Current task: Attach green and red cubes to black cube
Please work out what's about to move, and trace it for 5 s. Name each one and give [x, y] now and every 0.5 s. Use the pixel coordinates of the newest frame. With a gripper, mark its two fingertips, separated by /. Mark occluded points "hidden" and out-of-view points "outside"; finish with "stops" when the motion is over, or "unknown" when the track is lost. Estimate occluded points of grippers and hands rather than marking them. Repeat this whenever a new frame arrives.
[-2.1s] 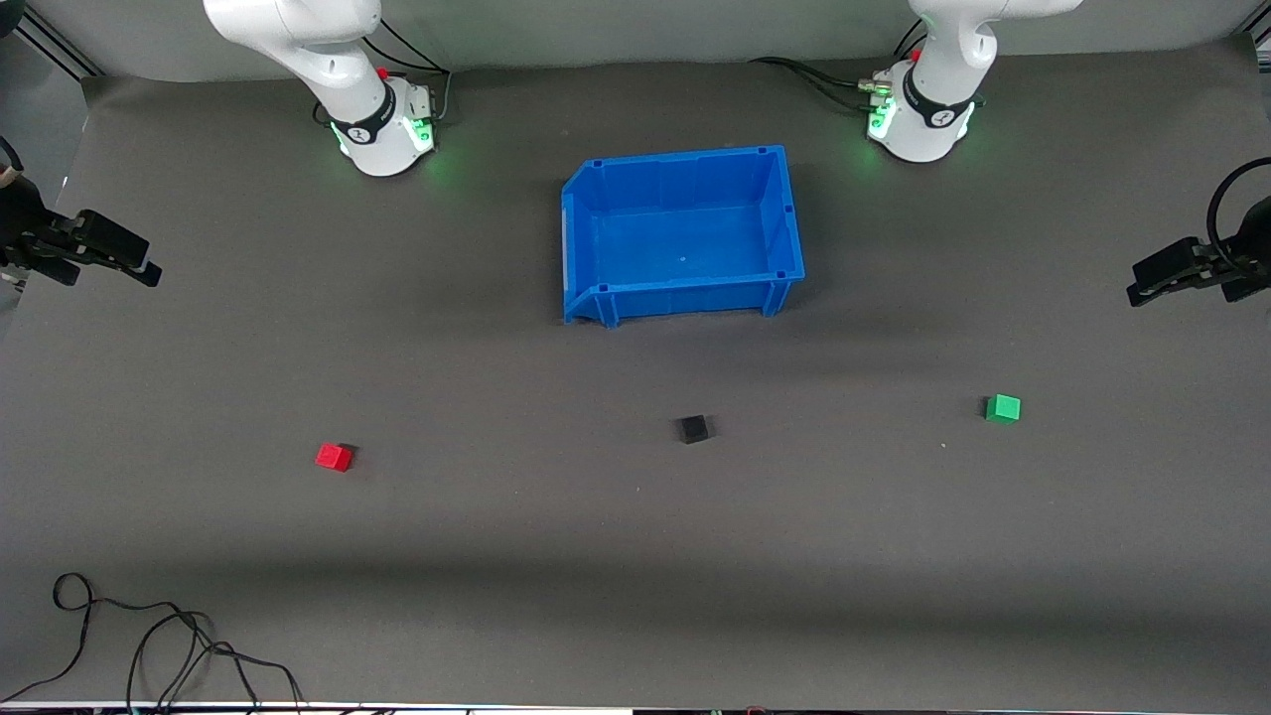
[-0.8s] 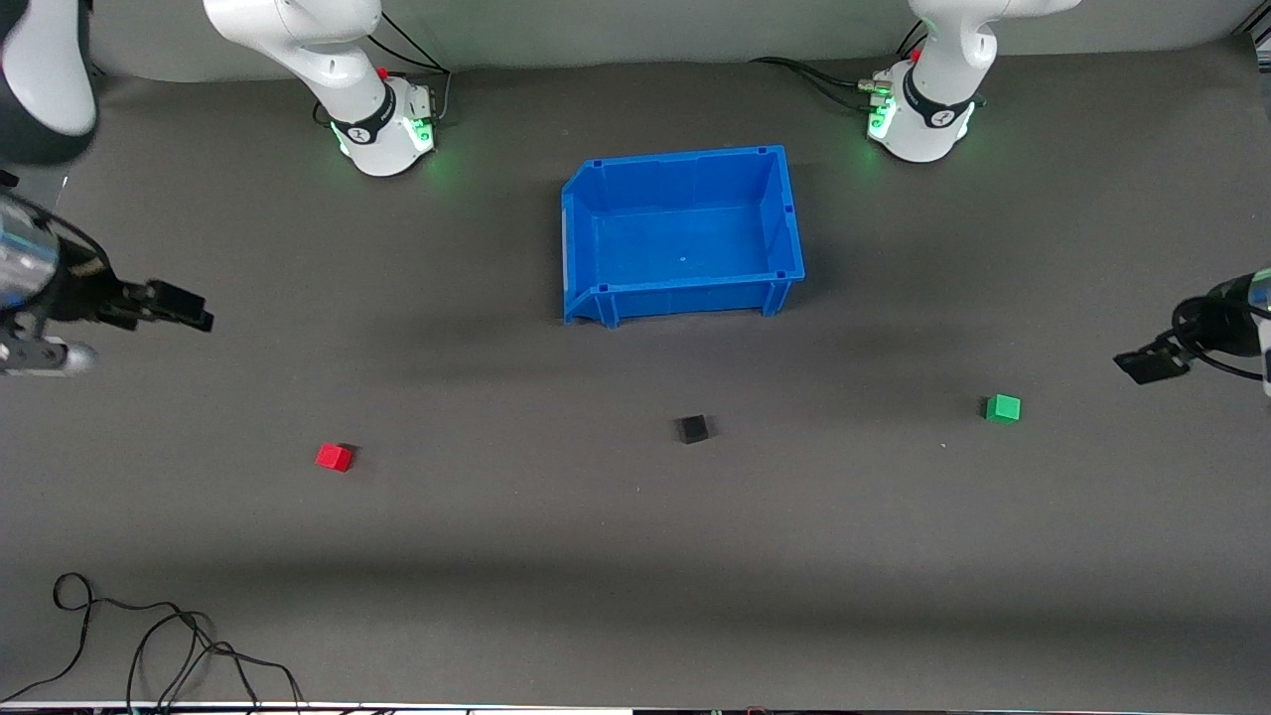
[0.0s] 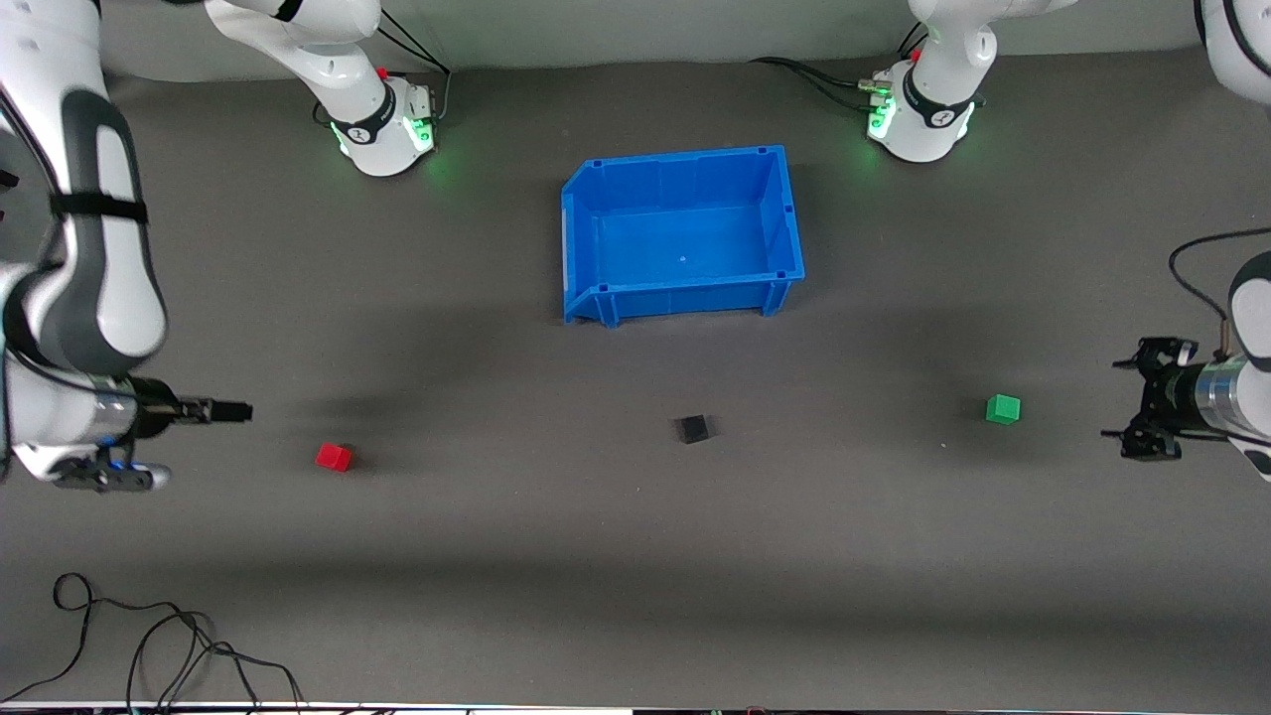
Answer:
red cube: [336, 457] [336, 457] [336, 457] [336, 457] [336, 457] [336, 457] [336, 459] [334, 476] [401, 488] [476, 494] [559, 486]
green cube: [1003, 409] [1003, 409] [1003, 409] [1003, 409] [1003, 409] [1003, 409] [1003, 409] [1001, 413] [1011, 419] [987, 425] [879, 430]
robot's left gripper: [1108, 430]/[1120, 367] [1074, 455]/[1071, 398] [1028, 434]/[1029, 383] [1001, 438]/[1004, 393] [1010, 430]/[1017, 388] [1012, 432]/[1018, 390] [1013, 436]/[1018, 397] [1011, 428]/[1014, 406] [1014, 432]/[1015, 410] [1015, 444]/[1008, 421] [903, 450]/[897, 427]
robot's right gripper: [191, 408]/[247, 411] [256, 445]/[302, 452] [281, 459]/[324, 470] [305, 466]/[348, 479] [309, 467]/[352, 480] [317, 466]/[350, 477] [325, 471]/[343, 477] [321, 486]/[337, 494] [403, 485]/[414, 502] [468, 499]/[473, 520] [546, 489]/[549, 511]

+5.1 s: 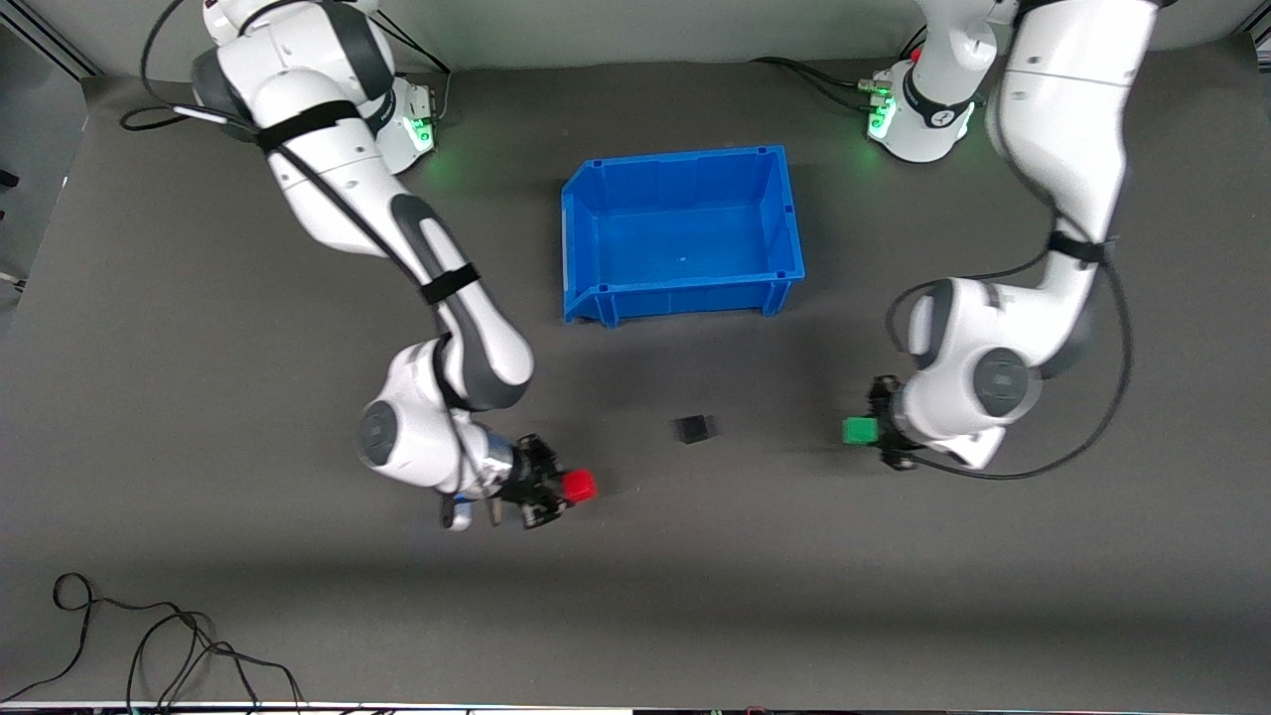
red cube: [576, 485] [624, 456] [647, 436] [655, 429] [659, 427] [663, 430] stops
green cube: [858, 431] [808, 441] [770, 440] [745, 433] [724, 425] stops
robot's left gripper: [877, 444]/[872, 422] [830, 453]/[822, 431] [782, 448]/[774, 428] [753, 443]/[745, 423] [739, 436]/[732, 416] [732, 433]/[725, 412] [733, 433]/[725, 412] [730, 437]/[723, 417] [731, 436]/[724, 416] [737, 455]/[718, 406] [778, 437]/[768, 380]
robot's right gripper: [563, 483]/[566, 505] [615, 453]/[618, 474] [639, 428]/[642, 449] [639, 427]/[643, 447] [645, 425]/[647, 445] [653, 429]/[653, 450] [654, 429]/[653, 452] [650, 420]/[651, 470] [653, 421]/[654, 470] [658, 423]/[659, 473] [638, 421]/[641, 477]

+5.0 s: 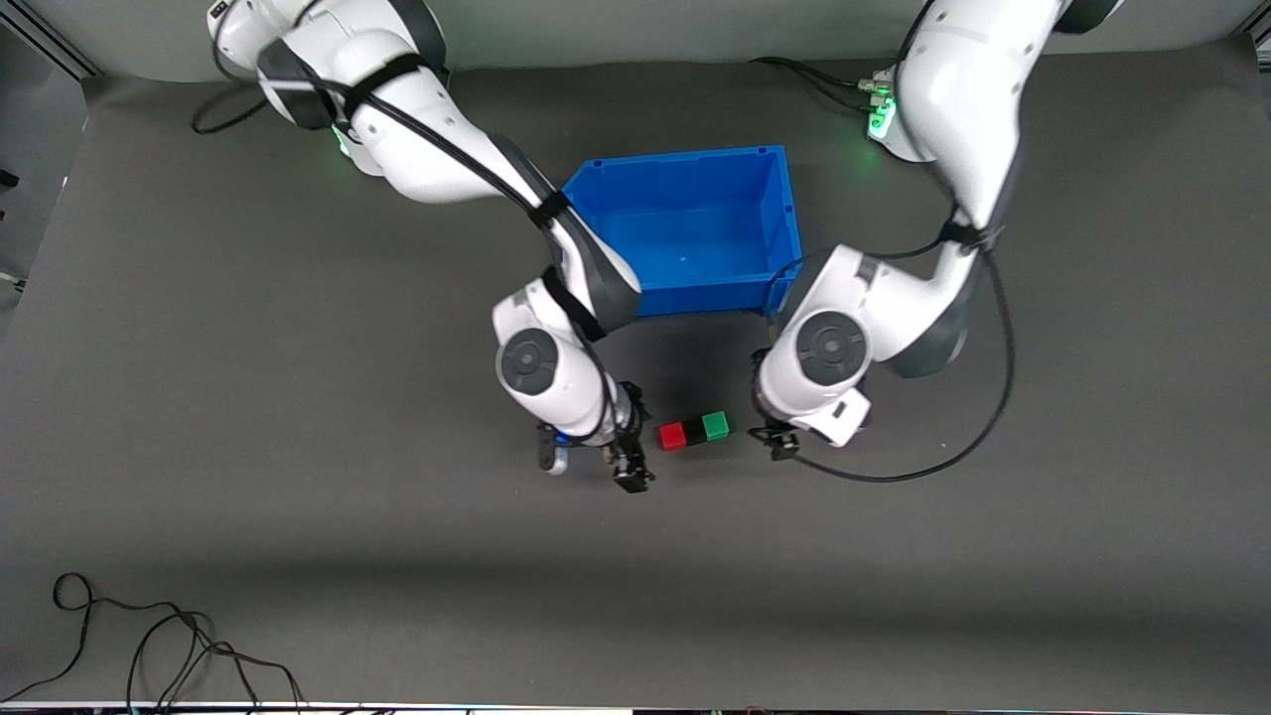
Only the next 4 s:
robot's left gripper: [771, 440]/[760, 383] [864, 413]/[876, 350] [1018, 332]/[1076, 290] [1092, 255]/[1165, 239] [1114, 222]/[1195, 222] [1117, 247]/[1201, 249] [1136, 272]/[1223, 272] [1096, 272]/[1183, 274] [1099, 270]/[1185, 272]
robot's right gripper: [644, 422]/[647, 477] [510, 390]/[528, 453] [299, 316]/[348, 363] [157, 300]/[225, 322] [164, 301]/[233, 322] [126, 292]/[191, 312] [94, 284]/[159, 292] [56, 275]/[129, 283] [68, 277]/[145, 283]

